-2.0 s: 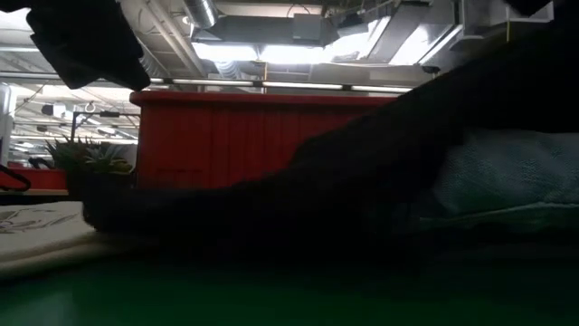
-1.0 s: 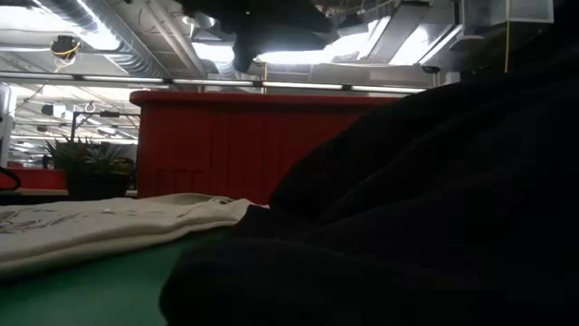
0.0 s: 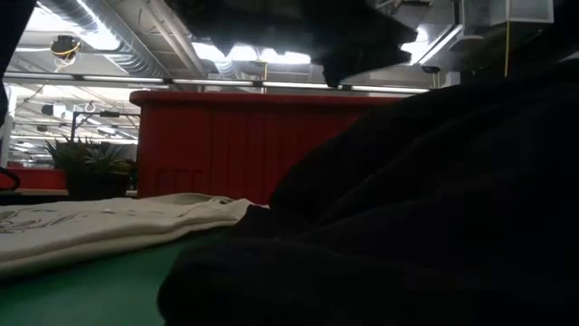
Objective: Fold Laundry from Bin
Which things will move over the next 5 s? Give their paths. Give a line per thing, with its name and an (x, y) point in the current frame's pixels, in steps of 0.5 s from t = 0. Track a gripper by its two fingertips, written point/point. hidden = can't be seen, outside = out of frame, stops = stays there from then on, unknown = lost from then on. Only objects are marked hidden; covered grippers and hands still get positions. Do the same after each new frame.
black shorts: (416, 217) (416, 217) (418, 197) (420, 176) (375, 117) (308, 77) (216, 72) (90, 64) (126, 80) (86, 86) (74, 75)
robot's left gripper: (412, 55)/(417, 37) (380, 147)/(380, 136) (370, 157)/(369, 150) (341, 72)/(341, 72) outside outside outside outside outside outside outside

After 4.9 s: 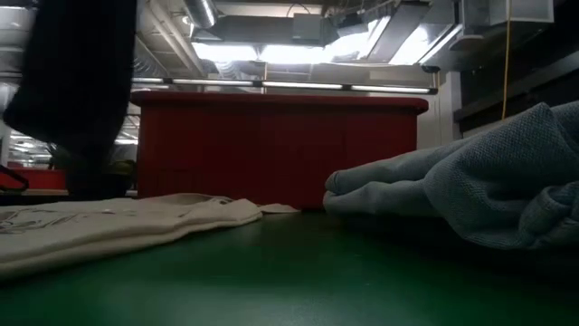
black shorts: (77, 77) (62, 72) (53, 88) (62, 102) (123, 139) (178, 170) (209, 184) (219, 195) (214, 202) stops
folded cream printed shirt: (109, 228) (109, 228) (109, 228) (109, 228) (109, 229) (108, 231) (103, 237) stops
robot's left gripper: outside outside outside outside (148, 28)/(148, 28) (236, 68)/(236, 68) (265, 124)/(265, 124) (279, 110)/(283, 110) (262, 64)/(265, 55) (156, 39)/(147, 10) (18, 154)/outside
robot's right gripper: outside outside outside outside (227, 24)/(226, 24) (371, 109)/(370, 109) (425, 163)/(423, 163) stops

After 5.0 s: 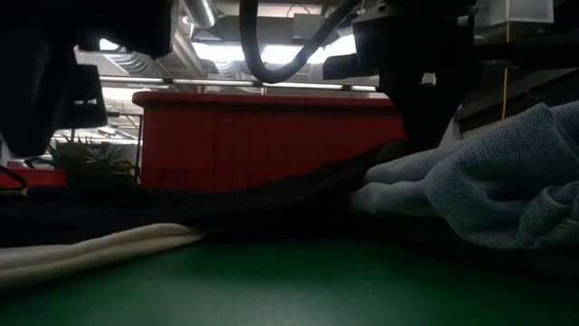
black shorts: (213, 205) (213, 205) (213, 205) (198, 188) (178, 139) (191, 110) (208, 105) (189, 135) (185, 174) (182, 187) (178, 191)
robot's left gripper: (18, 154)/outside outside outside outside outside outside outside outside (103, 109)/(103, 109) (99, 156)/(99, 156) (110, 157)/(111, 157)
robot's right gripper: (429, 162)/(428, 162) (429, 163)/(428, 162) (430, 163)/(429, 163) (435, 159)/(434, 159) (434, 95)/(432, 95) (459, 64)/(457, 64) outside (400, 55)/(399, 56) (339, 114)/(338, 115) (320, 141)/(320, 141) (312, 145)/(312, 145)

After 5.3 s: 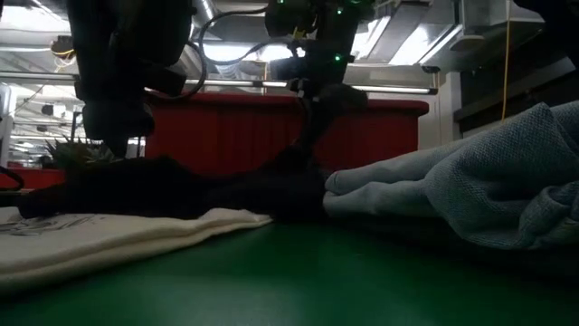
robot's left gripper: (120, 151)/(121, 156) (116, 151)/(118, 157) (120, 154)/(121, 158) (132, 162)/(135, 166) (116, 192)/(119, 197) (88, 185)/(89, 192) (100, 139)/(100, 146) (125, 140)/(127, 141) (99, 175)/(101, 177) (18, 204)/(16, 210) (26, 164)/(22, 170)
robot's right gripper: (308, 143)/(308, 143) (317, 146)/(309, 142) (362, 151)/(342, 150) (319, 172)/(300, 164) (353, 219)/(333, 212) (362, 225)/(341, 217) (364, 226)/(343, 219) (364, 226)/(343, 219) (364, 227)/(343, 219) (370, 227)/(348, 220) (364, 217)/(343, 210)

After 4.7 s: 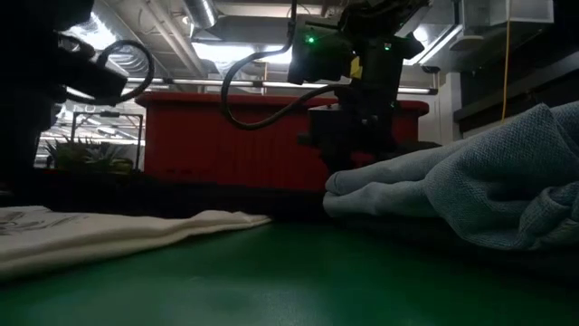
black shorts: (172, 197) (167, 193) (176, 199) (176, 199) (176, 199) (176, 199) (176, 199) (176, 199) (177, 199) (190, 199) (190, 199)
folded cream printed shirt: (105, 235) (107, 238) (107, 238) (107, 238) (108, 243) (109, 244) (109, 244) (109, 244) (109, 245) (116, 255) (116, 255)
folded light blue jeans: (484, 181) (484, 181) (484, 181) (484, 181) (484, 181) (484, 181) (484, 181) (482, 181) (477, 181) (467, 179) (467, 179)
robot's left gripper: (19, 179)/(16, 185) (31, 159)/(27, 164) (33, 158)/(28, 166) (99, 165)/(96, 165) (154, 146)/(160, 148) (156, 146)/(164, 146) (161, 145)/(170, 143) stops
robot's right gripper: (370, 227)/(348, 220) (365, 212)/(344, 206) (367, 212)/(346, 206) (361, 220)/(351, 217) (354, 198)/(352, 198) (348, 186)/(348, 186) (358, 188)/(347, 186) (369, 194)/(336, 190) (358, 216)/(331, 208) (367, 211)/(343, 204) (361, 204)/(337, 197)

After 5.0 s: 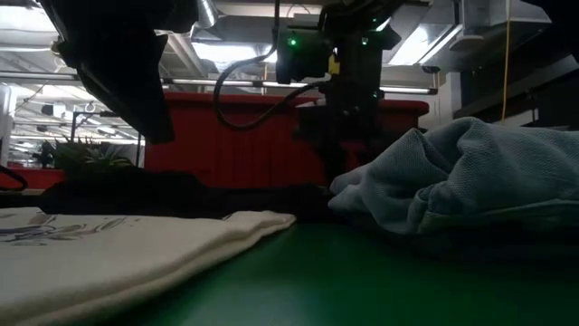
black shorts: (190, 199) (190, 199) (190, 199) (190, 199) (190, 201) (192, 201) (201, 175) (219, 138) (277, 129) (351, 126) (424, 123)
robot's left gripper: (161, 145)/(170, 143) (162, 144)/(170, 143) (180, 137)/(193, 130) (166, 160)/(175, 160) (154, 205)/(163, 209) (155, 218)/(157, 221) (150, 157)/(150, 157) (175, 66)/(175, 66) (240, 62)/(240, 62) (328, 45)/(328, 45) (375, 50)/(375, 50)
robot's right gripper: (361, 204)/(337, 197) (353, 205)/(333, 198) (354, 208)/(333, 203) (359, 221)/(338, 215) (351, 220)/(339, 216) (349, 215)/(347, 214) (351, 174)/(349, 174) (374, 122)/(372, 123) (401, 73)/(400, 73) (469, 69)/(468, 70) (536, 73)/(535, 73)

